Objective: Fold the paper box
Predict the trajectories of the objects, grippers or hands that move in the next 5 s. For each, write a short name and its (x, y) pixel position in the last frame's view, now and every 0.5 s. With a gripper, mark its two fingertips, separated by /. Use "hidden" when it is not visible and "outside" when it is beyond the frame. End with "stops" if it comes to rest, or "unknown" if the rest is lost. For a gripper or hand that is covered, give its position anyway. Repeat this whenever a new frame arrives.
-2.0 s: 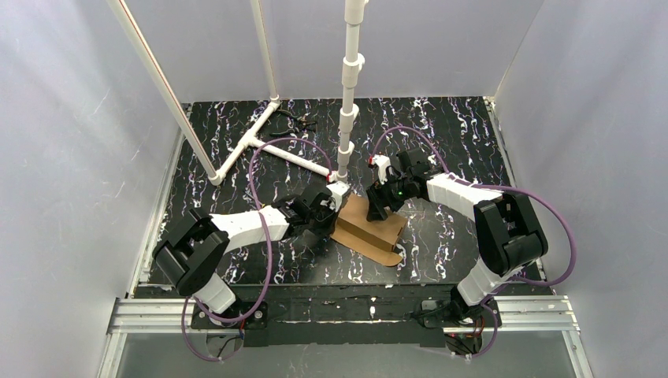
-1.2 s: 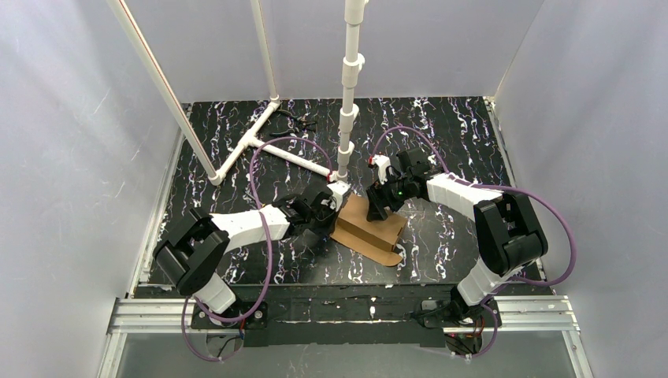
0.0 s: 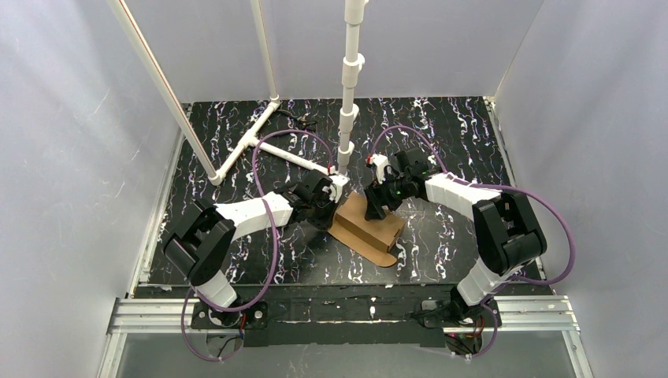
brown cardboard box: (367, 229) (367, 229) (367, 229) (368, 230) (368, 230) (363, 229) (350, 226) stops
robot's left gripper: (329, 224)/(330, 224) (331, 225)/(332, 226) (329, 225)/(335, 227) (314, 205)/(339, 211) (333, 206)/(352, 210) (336, 210)/(346, 210) (318, 213)/(326, 212) (295, 207)/(322, 206) (311, 239)/(324, 234) (315, 248)/(329, 243) (316, 245)/(330, 240)
robot's right gripper: (366, 217)/(379, 205) (366, 217)/(379, 205) (366, 217)/(378, 203) (375, 216)/(388, 196) (398, 228)/(406, 205) (398, 232)/(403, 219) (377, 224)/(380, 212) (385, 218)/(395, 196) (400, 258)/(388, 236) (392, 263)/(382, 251) (383, 254)/(376, 247)

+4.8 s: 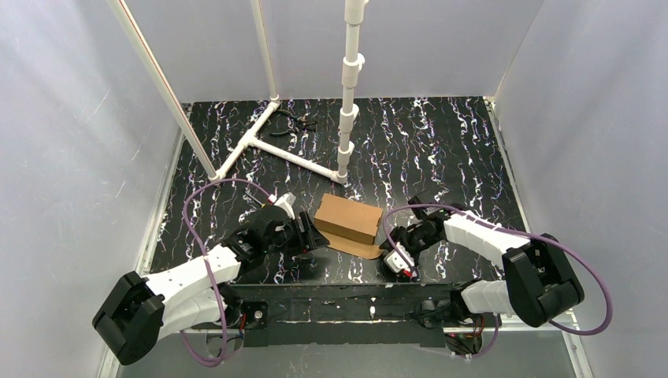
robot's left gripper: (315, 246)/(328, 242) (316, 245)/(330, 242) (338, 255)/(351, 272) (352, 251)/(362, 270) (350, 253)/(361, 270) (349, 256)/(359, 269) (350, 253)/(358, 263) (340, 255)/(351, 272) (346, 252)/(355, 269) (349, 254)/(354, 264) (353, 254)/(355, 258)
robot's right gripper: (389, 260)/(379, 248) (380, 253)/(376, 249) (378, 253)/(377, 252) (374, 254)/(374, 254) (367, 256)/(367, 256) (364, 257)/(364, 257) (362, 257)/(362, 257) (358, 254)/(358, 254) stops

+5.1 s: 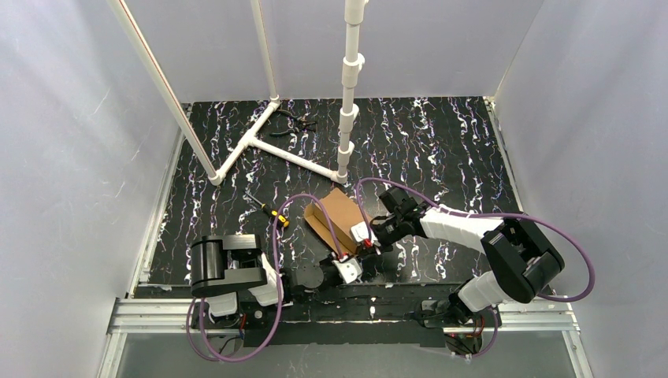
robot's left gripper: (354, 255)/(355, 257) (351, 254)/(352, 256) (348, 255)/(348, 256) (343, 253)/(344, 254) (339, 252)/(340, 253) (338, 251)/(339, 252) (337, 249)/(338, 250) (338, 247)/(339, 248) (340, 244)/(341, 245) (342, 241)/(344, 242) (328, 223)/(344, 230)
robot's right gripper: (358, 256)/(358, 254) (380, 263)/(371, 249) (366, 240)/(359, 223) (360, 235)/(355, 223) stops

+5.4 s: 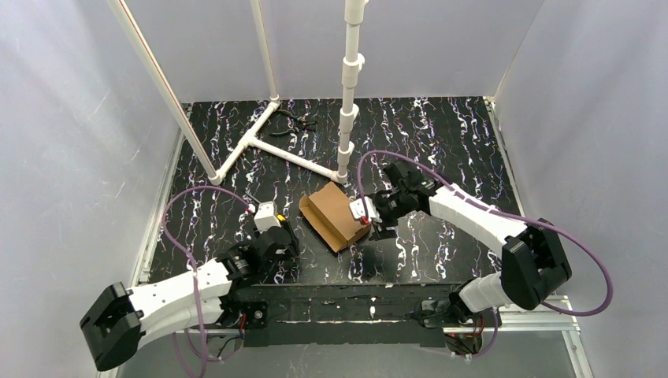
brown cardboard box: (334, 216) (335, 216) (336, 216) (336, 216) (342, 227) (351, 243) (353, 249) (353, 249) (355, 248) (361, 246) (367, 242)
robot's left gripper: (283, 241)/(297, 238) (280, 214)/(295, 207) (292, 206)/(304, 200) (300, 208)/(304, 206) (310, 220)/(311, 219) (316, 235)/(322, 231) (298, 232)/(312, 226) (307, 252)/(309, 251) (328, 255)/(329, 254) (337, 262)/(338, 261) (350, 256)/(351, 255)
robot's right gripper: (369, 239)/(359, 216) (370, 227)/(371, 207) (370, 217)/(373, 200) (369, 217)/(373, 200) (370, 217)/(374, 200) (371, 218)/(375, 201) (355, 230)/(356, 205) (367, 226)/(371, 214) (371, 224)/(375, 215) (383, 220)/(388, 212) (378, 221)/(382, 214)

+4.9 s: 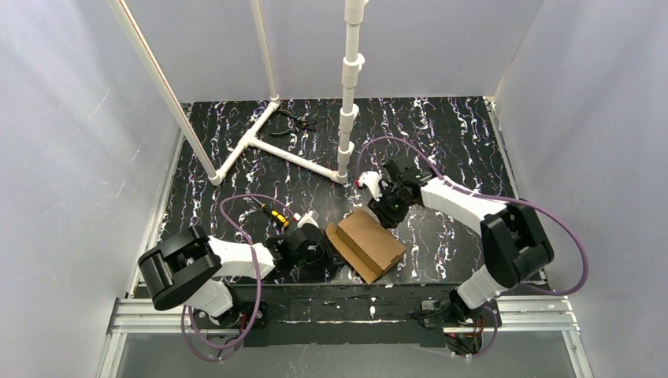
robot's left gripper: (344, 259)/(345, 259) (350, 255)/(352, 254) (322, 252)/(333, 246) (313, 227)/(326, 223) (321, 229)/(328, 227) (326, 227)/(332, 226) stops
robot's right gripper: (382, 227)/(386, 220) (384, 210)/(391, 201) (367, 212)/(375, 193) (359, 219)/(366, 198) (356, 217)/(364, 197) (356, 217)/(364, 197) (355, 213)/(366, 194) (352, 227)/(357, 203) (352, 228)/(357, 209) (351, 228)/(355, 216) (350, 228)/(354, 216)

